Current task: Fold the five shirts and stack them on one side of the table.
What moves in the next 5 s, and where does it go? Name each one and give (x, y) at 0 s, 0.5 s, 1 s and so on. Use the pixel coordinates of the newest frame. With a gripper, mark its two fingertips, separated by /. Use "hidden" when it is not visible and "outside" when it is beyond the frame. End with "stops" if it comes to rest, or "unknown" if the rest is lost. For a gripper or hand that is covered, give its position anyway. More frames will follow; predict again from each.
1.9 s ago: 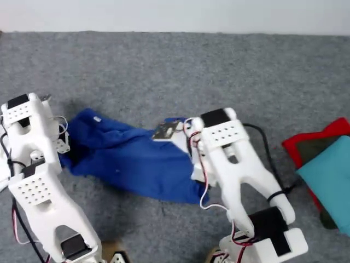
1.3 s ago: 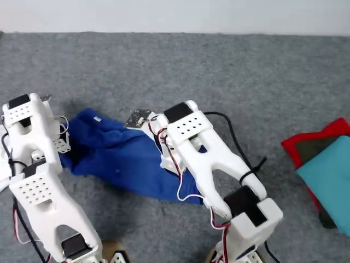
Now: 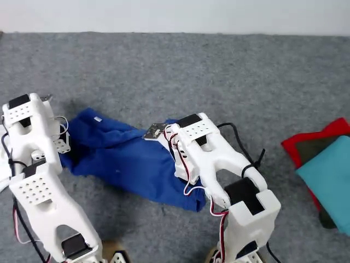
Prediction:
blue shirt: (139, 158) (139, 159) (138, 159) (138, 159) (138, 159) (140, 159) (147, 157) (158, 156) (168, 154) stops
left gripper: (72, 159)/(69, 157) (70, 154)/(63, 155) (65, 145)/(50, 146) (50, 147)/(31, 150) (26, 160)/(12, 164) (25, 167)/(14, 171) (30, 172)/(18, 175) (30, 174)/(19, 177) (31, 177)/(20, 179) (58, 173)/(47, 171) (86, 169)/(74, 163)
right gripper: (190, 185)/(195, 179) (213, 183)/(217, 177) (225, 182)/(231, 175) (217, 177)/(224, 167) (204, 167)/(213, 153) (207, 158)/(212, 148) (218, 154)/(221, 150) (229, 157)/(232, 153) (240, 159)/(243, 155) (226, 178)/(231, 173) (212, 197)/(219, 191)

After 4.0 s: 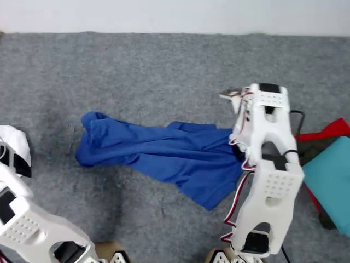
blue shirt: (168, 154) (168, 154) (169, 154) (170, 154) (170, 156) (170, 157) (172, 157) (173, 160) (175, 166) (177, 172) (175, 173)
left gripper: (31, 177)/(20, 179) (58, 173)/(47, 171) (86, 169)/(74, 163) (114, 165)/(102, 155) (110, 166)/(98, 154) (110, 165)/(98, 153) (110, 161)/(101, 153) (103, 163)/(98, 159) (96, 178)/(89, 172) (90, 194)/(81, 185) (78, 155)/(69, 151)
right gripper: (240, 159)/(243, 155) (226, 178)/(231, 173) (212, 197)/(219, 191) (199, 215)/(207, 209) (201, 213)/(208, 203) (208, 209)/(214, 197) (219, 201)/(224, 191) (224, 198)/(229, 193) (225, 208)/(230, 204) (226, 219)/(231, 214) (211, 195)/(223, 185)

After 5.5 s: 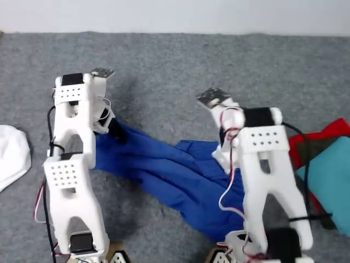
blue shirt: (174, 174) (169, 170) (165, 167) stops
left gripper: (125, 142)/(100, 139) (113, 125)/(97, 125) (102, 108)/(94, 111) (57, 117)/(46, 119) (43, 127)/(30, 131) (44, 145)/(32, 146) (41, 144)/(31, 146) (45, 144)/(33, 145) (53, 150)/(42, 148) (56, 153)/(45, 150) (56, 153)/(45, 150)
right gripper: (229, 177)/(242, 166) (228, 165)/(240, 155) (226, 153)/(237, 145) (225, 153)/(235, 144) (225, 153)/(235, 144) (206, 176)/(211, 171) (203, 181)/(211, 175) (206, 164)/(218, 155) (213, 147)/(224, 137) (216, 150)/(225, 138) (213, 157)/(220, 146)

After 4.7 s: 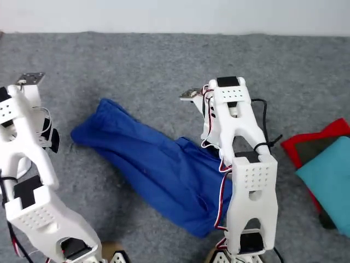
blue shirt: (163, 167) (163, 167) (163, 167) (163, 167) (163, 167) (163, 167) (163, 167) (162, 167) (156, 171) stops
right gripper: (215, 156)/(224, 143) (211, 158)/(217, 148) (206, 157)/(211, 150) (203, 150)/(210, 142) (211, 151)/(218, 142) (213, 152)/(220, 142) (215, 152)/(221, 144) (212, 161)/(217, 156) (196, 193)/(201, 187) (187, 192)/(194, 186) (183, 195)/(190, 187)

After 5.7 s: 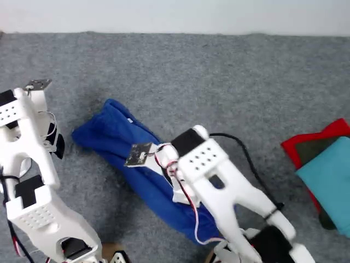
blue shirt: (155, 173) (155, 173) (155, 173) (155, 173) (155, 172) (156, 170) (158, 170) (166, 179) (174, 188) stops
left gripper: (61, 159)/(50, 155) (61, 159)/(50, 155) (80, 126)/(69, 124) (96, 132)/(83, 123) (106, 136)/(93, 124) (105, 125)/(97, 118) (111, 126)/(107, 122) (144, 169)/(142, 165) (178, 212)/(177, 208) (187, 221)/(182, 216) (182, 197)/(174, 189)
right gripper: (186, 204)/(195, 197) (190, 177)/(201, 167) (183, 181)/(193, 170) (207, 174)/(216, 165) (229, 170)/(237, 162) (243, 171)/(251, 164) (256, 172)/(264, 166) (269, 177)/(277, 171) (282, 182)/(290, 176) (285, 182)/(293, 177) (283, 186)/(292, 179)

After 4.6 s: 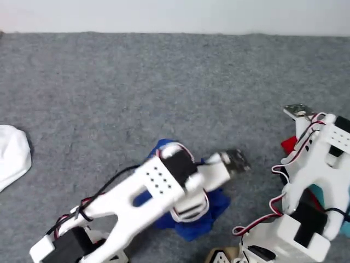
blue shirt: (175, 190) (174, 191) (174, 191) (174, 192) (174, 193) (174, 195) stops
left gripper: (188, 221)/(182, 215) (181, 191)/(172, 182) (100, 168)/(90, 163) (75, 165)/(65, 162) (65, 168)/(55, 164) (54, 171)/(44, 167) stops
right gripper: (285, 182)/(293, 177) (283, 186)/(291, 180) (219, 178)/(230, 168) (208, 184)/(217, 175) (209, 195)/(217, 187) (211, 205)/(218, 199) (197, 202)/(205, 194) (174, 188)/(184, 179) (170, 194)/(179, 185) (189, 200)/(195, 193) (213, 205)/(219, 198)

